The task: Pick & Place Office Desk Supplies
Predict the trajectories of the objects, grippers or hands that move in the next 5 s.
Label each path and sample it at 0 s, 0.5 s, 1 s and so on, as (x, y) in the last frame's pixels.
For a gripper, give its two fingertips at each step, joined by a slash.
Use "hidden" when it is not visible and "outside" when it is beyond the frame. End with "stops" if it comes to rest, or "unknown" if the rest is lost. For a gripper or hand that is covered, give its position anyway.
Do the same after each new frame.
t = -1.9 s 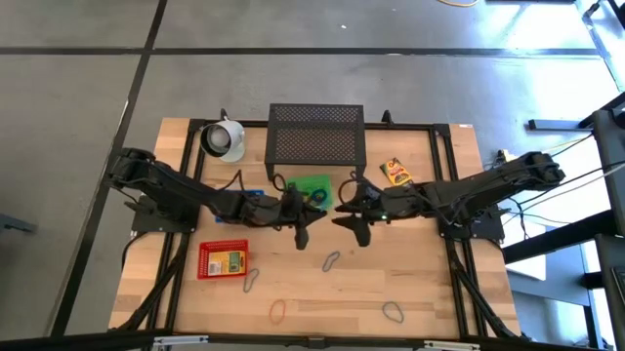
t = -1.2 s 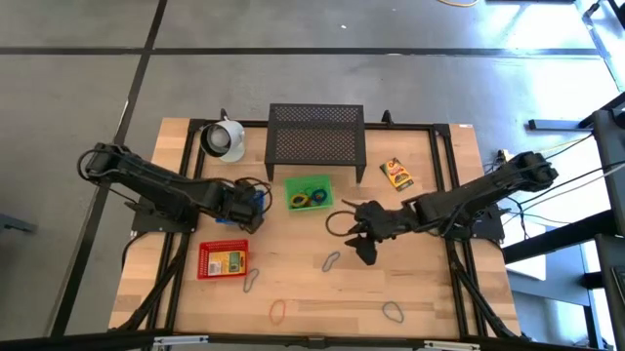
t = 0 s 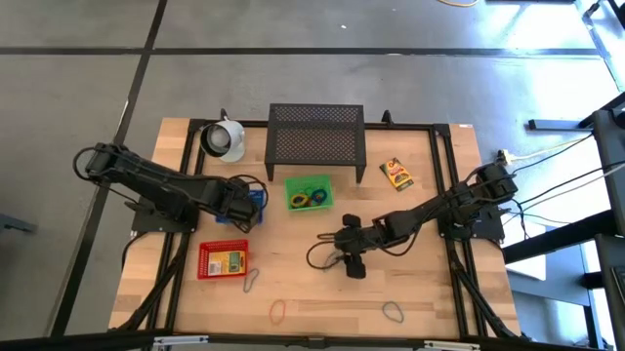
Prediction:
grey-blue rubber band: (331, 261) (331, 261) (330, 261) (327, 248) (323, 225) (321, 219) (321, 225) (322, 227) (323, 223) hidden (241, 210)
robot's left gripper: (232, 206)/(241, 213) (238, 204)/(246, 210) (249, 202)/(257, 207) (264, 194)/(269, 199) (290, 200)/(293, 207) (312, 210)/(312, 225) (327, 221)/(326, 232) (326, 228)/(326, 228) (312, 221)/(312, 221) (256, 204)/(256, 204) (240, 205)/(240, 205)
robot's right gripper: (335, 258)/(335, 246) (338, 261)/(335, 249) (337, 259)/(336, 255) (336, 251)/(336, 251) (329, 222)/(329, 222) (326, 226)/(326, 225) (326, 229)/(326, 228) (326, 231)/(326, 229) (332, 228)/(333, 216) (336, 232)/(335, 219) (338, 237)/(335, 225)

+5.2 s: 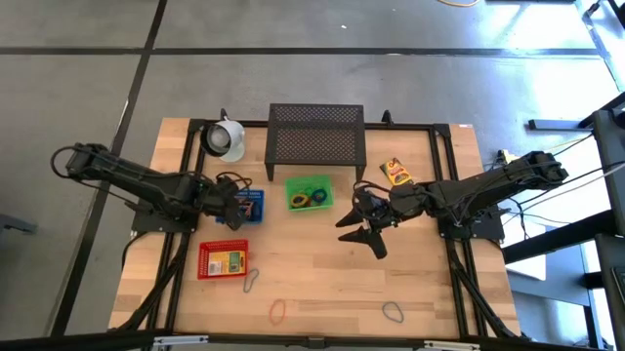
grey-blue rubber band: (393, 312) (393, 312) (393, 312) (393, 312) (393, 312) hidden hidden hidden (348, 260) (324, 210) (314, 180)
robot's left gripper: (236, 206)/(236, 206) (239, 208)/(241, 210) (236, 209)/(242, 214) (238, 202)/(242, 207) (238, 197)/(242, 201) (238, 194)/(242, 199) (238, 190)/(242, 195) (238, 189)/(242, 194) (247, 187)/(251, 193) (261, 191)/(263, 198) (282, 171)/(289, 186)
robot's right gripper: (338, 239)/(336, 226) (351, 233)/(353, 222) (391, 256)/(397, 247) (390, 301)/(388, 288) (391, 306)/(386, 294) (387, 302)/(384, 295) (388, 302)/(388, 302) (379, 298)/(379, 298) (349, 243)/(349, 243) (320, 197)/(320, 197) (316, 167)/(317, 167)

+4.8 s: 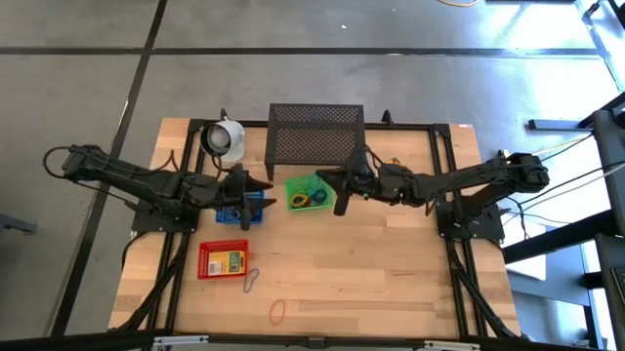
grey-blue rubber band: (313, 182) (314, 175) (315, 174) (315, 175) (315, 175) (315, 175) (315, 179) (315, 182) (306, 183) (269, 187) (243, 204)
robot's left gripper: (274, 187)/(277, 200) (298, 166)/(305, 183) (308, 163)/(313, 179) (313, 168)/(316, 183) (315, 174)/(316, 184) (315, 181)/(316, 186) (316, 183)/(316, 185) (316, 187)/(316, 187) (313, 188)/(313, 188) (268, 190)/(268, 190) (231, 209)/(232, 209)
robot's right gripper: (316, 172)/(316, 172) (317, 163)/(317, 162) (317, 163)/(317, 162) (317, 162)/(317, 162) (317, 162)/(317, 162) (316, 163)/(317, 163) (316, 165)/(316, 164) (315, 172)/(316, 169) (333, 185)/(336, 174) (342, 197)/(345, 188) (343, 195)/(347, 187)

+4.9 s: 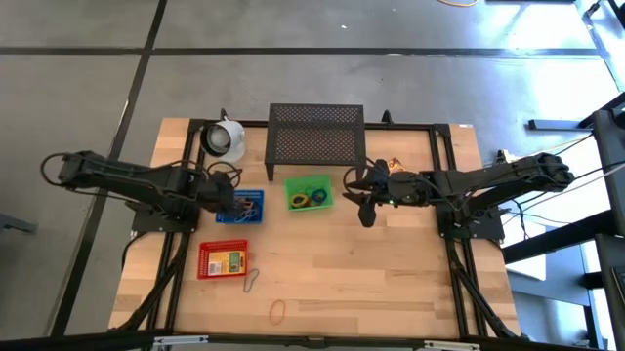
robot's left gripper: (232, 207)/(233, 207) (230, 209)/(233, 210) (241, 199)/(247, 203) (283, 225)/(285, 231) (281, 280)/(280, 289) (259, 285)/(258, 295) (257, 273)/(260, 282) (258, 270)/(262, 278) (256, 272)/(260, 280) stops

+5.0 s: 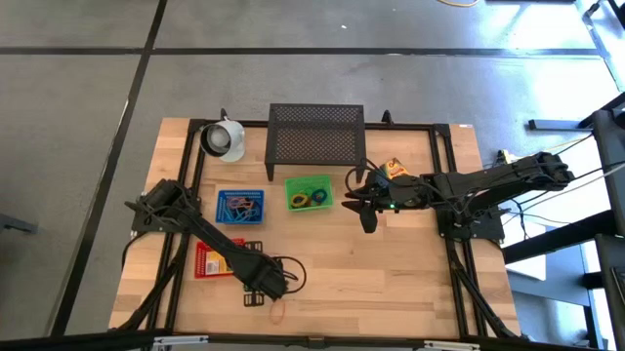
grey-blue rubber band: hidden hidden hidden (294, 277) (299, 250) (277, 208) (249, 180) hidden (236, 207) stops
robot's left gripper: (255, 271)/(255, 280) (256, 276)/(256, 279) (269, 283)/(269, 283) (297, 281)/(297, 281) (303, 252)/(303, 252) (287, 206)/(287, 206) (237, 180)/(237, 180) (227, 197)/(227, 197) (229, 206)/(231, 206) (233, 203)/(242, 209) (280, 253)/(281, 265)
robot's right gripper: (342, 203)/(345, 196) (342, 204)/(345, 196) (342, 204)/(345, 196) (343, 223)/(344, 216) (343, 225)/(345, 216) (343, 219)/(346, 211) (344, 210)/(347, 202) (343, 202)/(347, 195) stops

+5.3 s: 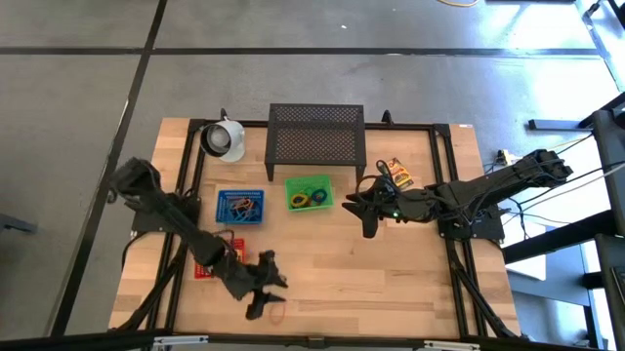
orange rubber band: (277, 312) (277, 312) (277, 312) (290, 296) (301, 257) (307, 229) hidden hidden hidden hidden hidden
robot's left gripper: (288, 287)/(286, 299) (282, 296)/(278, 307) (282, 295)/(281, 301) (290, 286)/(290, 286) (301, 246)/(301, 246) (307, 221)/(307, 221) (283, 199)/(283, 199) (237, 194)/(237, 194) (227, 197)/(227, 197) (223, 202)/(231, 205) (235, 190)/(243, 193)
robot's right gripper: (342, 204)/(346, 197) (343, 207)/(346, 200) (343, 207)/(346, 200) (343, 207)/(346, 200) (344, 212)/(347, 205) (344, 220)/(347, 211) (346, 209)/(350, 201) (383, 202)/(389, 195) (402, 186)/(410, 181) (401, 191)/(409, 186) (398, 177)/(412, 171)

